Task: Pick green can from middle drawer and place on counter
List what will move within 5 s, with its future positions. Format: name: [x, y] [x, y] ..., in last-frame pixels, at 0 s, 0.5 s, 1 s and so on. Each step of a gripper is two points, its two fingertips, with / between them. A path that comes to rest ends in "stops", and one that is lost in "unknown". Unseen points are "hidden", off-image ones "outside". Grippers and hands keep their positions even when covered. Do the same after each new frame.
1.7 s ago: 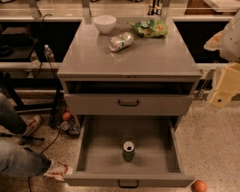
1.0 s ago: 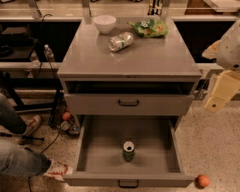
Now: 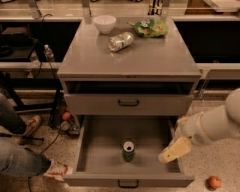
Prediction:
robot gripper: [160, 159]/[178, 121] [154, 161]/[173, 126] [148, 164]/[169, 132] [142, 165]/[164, 138] [137, 166]/[160, 143] [133, 167]/[156, 145] [126, 165]/[148, 143] [120, 163]/[141, 142] [115, 162]/[135, 141] [116, 159]/[132, 142] [117, 155]/[128, 143]

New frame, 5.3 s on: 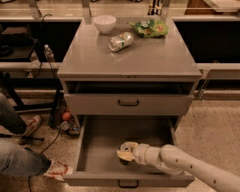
green can: [125, 154] [134, 149] [143, 145] [153, 143] [167, 137] [177, 130] [177, 124] [186, 105] [190, 96] [190, 88] [186, 73]
robot gripper: [117, 153]/[126, 143] [127, 149]/[134, 139] [136, 145]/[143, 134] [145, 143]/[152, 132] [159, 136]/[166, 125] [168, 128]/[177, 117] [168, 122]/[177, 111] [176, 104]/[185, 91] [179, 94]/[189, 81] [179, 86]/[188, 73] [175, 71]/[185, 58]

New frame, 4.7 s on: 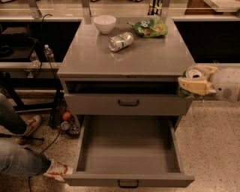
green can: [190, 83] [184, 67] [174, 57] [165, 52] [160, 49] [158, 48] [158, 50] stops
robot gripper: [179, 81]/[189, 68] [173, 65]/[183, 53] [163, 54]/[173, 43] [154, 48]/[163, 38] [149, 43]/[159, 35] [148, 41]/[157, 34] [149, 42]/[157, 35] [148, 43]/[158, 34] [145, 46]/[158, 31] [151, 47]/[162, 31] [156, 49]/[166, 30]

